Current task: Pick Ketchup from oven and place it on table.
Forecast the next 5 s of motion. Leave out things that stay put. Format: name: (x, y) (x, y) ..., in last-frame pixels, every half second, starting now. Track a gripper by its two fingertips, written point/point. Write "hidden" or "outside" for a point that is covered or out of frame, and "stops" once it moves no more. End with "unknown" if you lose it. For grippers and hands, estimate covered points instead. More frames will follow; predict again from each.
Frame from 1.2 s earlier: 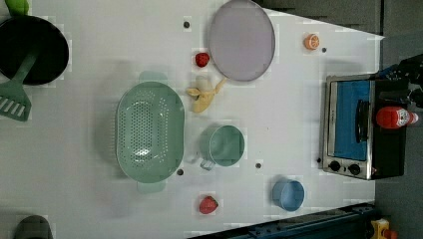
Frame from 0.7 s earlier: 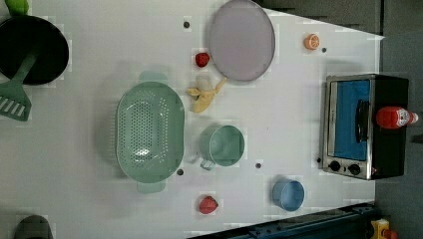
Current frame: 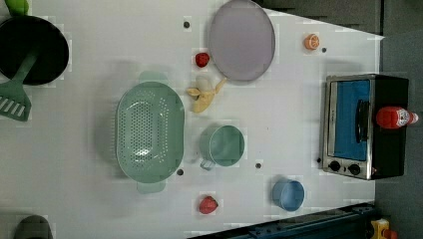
red ketchup bottle: (395, 118) (395, 118) (395, 118) (396, 119) (397, 120) (404, 116) (413, 108) (418, 95) (370, 93) (314, 108) (292, 123)
black robot gripper: outside outside outside (404, 108)/(405, 137) (401, 108)/(402, 133) (405, 105)/(407, 128) (409, 102)/(414, 125) outside (358, 93)/(381, 107) (300, 111)/(323, 123) (279, 124)/(300, 136)

